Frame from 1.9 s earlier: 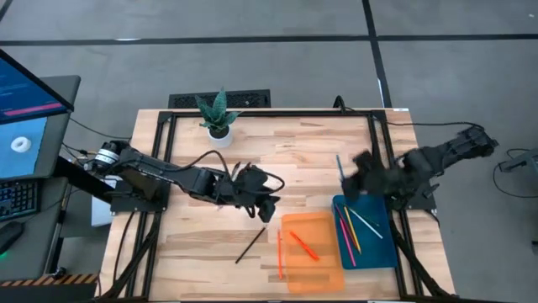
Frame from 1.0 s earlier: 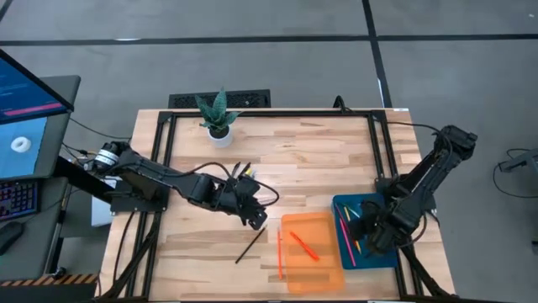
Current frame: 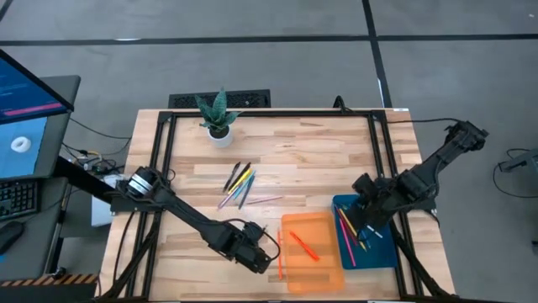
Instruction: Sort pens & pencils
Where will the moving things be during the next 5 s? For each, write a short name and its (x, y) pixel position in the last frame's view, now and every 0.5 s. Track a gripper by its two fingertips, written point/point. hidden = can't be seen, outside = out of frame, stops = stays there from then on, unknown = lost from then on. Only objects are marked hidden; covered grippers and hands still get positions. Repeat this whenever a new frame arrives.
dark brown pencil: (251, 244) (251, 244) (250, 244) (248, 243) (265, 225) (282, 207) (294, 193) (299, 187) (304, 173) (342, 174) (360, 197)
robot's left gripper: (253, 249)/(261, 256) (257, 246)/(265, 253) (248, 243)/(255, 250) (241, 244)/(243, 246) (252, 235)/(252, 236) (284, 203)/(285, 203) (296, 196)/(297, 197) (299, 189)/(299, 189) (295, 190)/(297, 191) (285, 204)/(290, 210) (274, 212)/(279, 218)
robot's right gripper: (346, 211)/(355, 202) (339, 206)/(346, 196) (340, 208)/(346, 198) (339, 208)/(346, 198) (335, 208)/(340, 197) (310, 207)/(308, 193) (298, 194)/(297, 180) (296, 186)/(295, 178) (298, 175)/(298, 174) (335, 167)/(336, 166) (366, 206)/(367, 205)

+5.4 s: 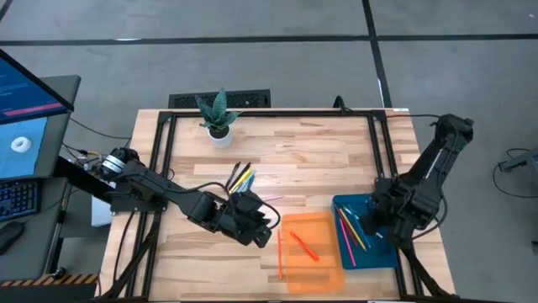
dark brown pencil: (370, 219) (358, 227) (355, 230) stops
robot's left gripper: (265, 216)/(270, 221) (264, 229)/(269, 233) (276, 242)/(283, 247) (277, 252)/(277, 252) (278, 247)/(278, 247) (286, 249)/(286, 249) (290, 249)/(290, 249) (273, 244)/(273, 244) (273, 224)/(273, 224) (254, 223)/(254, 223) (234, 209)/(234, 209)
robot's right gripper: (368, 218)/(369, 217) (363, 222)/(367, 220) (358, 224)/(371, 218) (358, 224)/(371, 217) (358, 224)/(371, 217) (359, 224)/(371, 217) (359, 224)/(371, 217) (358, 224)/(370, 216) (344, 213)/(354, 202) (311, 202)/(316, 189) (298, 178)/(300, 168)

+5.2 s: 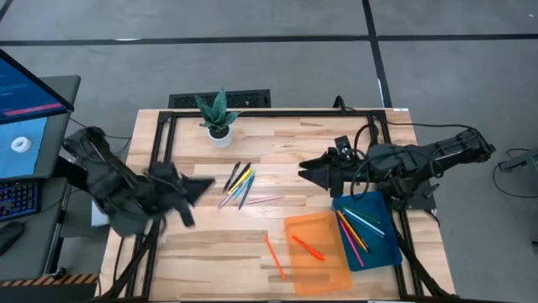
robot's left gripper: (216, 180)/(216, 180) (203, 188)/(203, 188) (227, 229)/(227, 229) (233, 237)/(235, 240) (235, 233)/(240, 238) (242, 221)/(248, 225) (263, 233)/(269, 237) (267, 230)/(273, 232) (268, 228)/(273, 230) (255, 184)/(259, 190) (247, 192)/(252, 196)
robot's right gripper: (298, 173)/(300, 164) (304, 181)/(300, 171) (306, 200)/(306, 186) (302, 191)/(302, 179) (302, 192)/(302, 179) (308, 200)/(310, 187) (292, 193)/(293, 178) (254, 179)/(253, 161) (291, 190)/(285, 167) (327, 158)/(328, 133) (330, 142)/(338, 122)

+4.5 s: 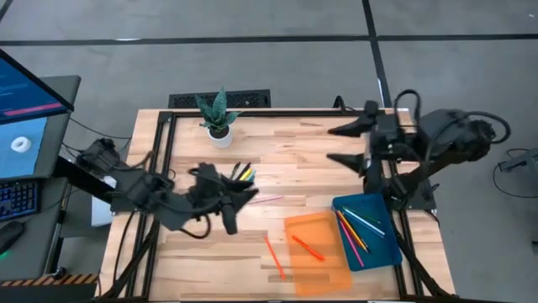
robot's left gripper: (255, 184)/(259, 190) (247, 192)/(252, 196) (254, 208)/(259, 212) (258, 213)/(263, 216) (261, 221)/(265, 225) (247, 226)/(250, 232) (246, 229)/(249, 238) (258, 232)/(257, 246) (273, 235)/(271, 249) (273, 237)/(272, 249) (271, 247)/(268, 257)
robot's right gripper: (327, 158)/(328, 133) (330, 142)/(338, 122) (335, 140)/(340, 118) (355, 135)/(358, 113) (358, 137)/(363, 120) (345, 157)/(356, 144) (345, 186)/(355, 172) (349, 196)/(359, 182) (338, 184)/(344, 166) (362, 171)/(366, 153) (364, 182)/(366, 163)

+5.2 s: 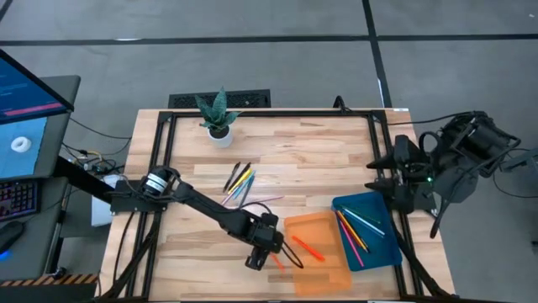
orange pencil: (270, 252) (238, 279) (227, 279) (226, 278) (228, 278) (225, 281) (228, 277) (255, 236) (277, 207) (284, 203) (314, 215)
robot's left gripper: (273, 243)/(269, 253) (271, 247)/(270, 250) (266, 242)/(266, 242) (226, 268)/(226, 268) (226, 273)/(236, 277) (222, 274)/(232, 278) (232, 267)/(233, 267) (255, 231)/(255, 231) (278, 197)/(278, 197) (281, 193)/(281, 193) (285, 188)/(285, 188)
robot's right gripper: (365, 185)/(367, 165) (366, 187)/(367, 168) (365, 186)/(367, 168) (366, 186)/(367, 167) (366, 186)/(367, 167) (367, 190)/(368, 171) (367, 190)/(368, 170) (362, 181)/(365, 162) (316, 202)/(318, 180) (282, 210)/(285, 187) (284, 205)/(287, 183)

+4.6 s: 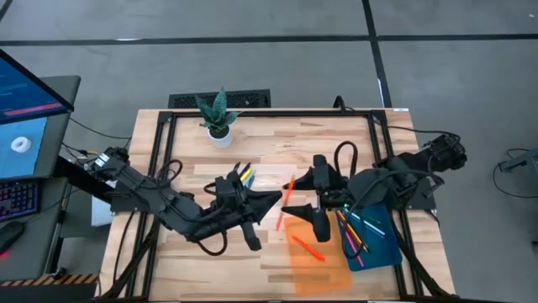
orange pencil: (286, 202) (321, 218) (330, 253) (328, 254) (328, 254) (328, 254) (328, 254) (326, 254) (323, 250) (319, 243) (318, 241)
robot's left gripper: (282, 192)/(282, 192) (281, 191)/(281, 191) (266, 195)/(273, 204) (294, 218)/(298, 229) (288, 224)/(291, 235) (276, 222)/(278, 234) (271, 222)/(273, 234) (268, 222)/(270, 235) (268, 222)/(269, 235) (260, 215)/(262, 228) (258, 217)/(259, 230)
robot's right gripper: (282, 209)/(284, 186) (294, 205)/(297, 183) (344, 183)/(351, 167) (346, 210)/(355, 195) (327, 235)/(339, 224) (317, 243)/(331, 234) (316, 247)/(330, 239) (315, 247)/(321, 243) (316, 243)/(316, 242) (320, 226)/(320, 225) (318, 247)/(323, 235)

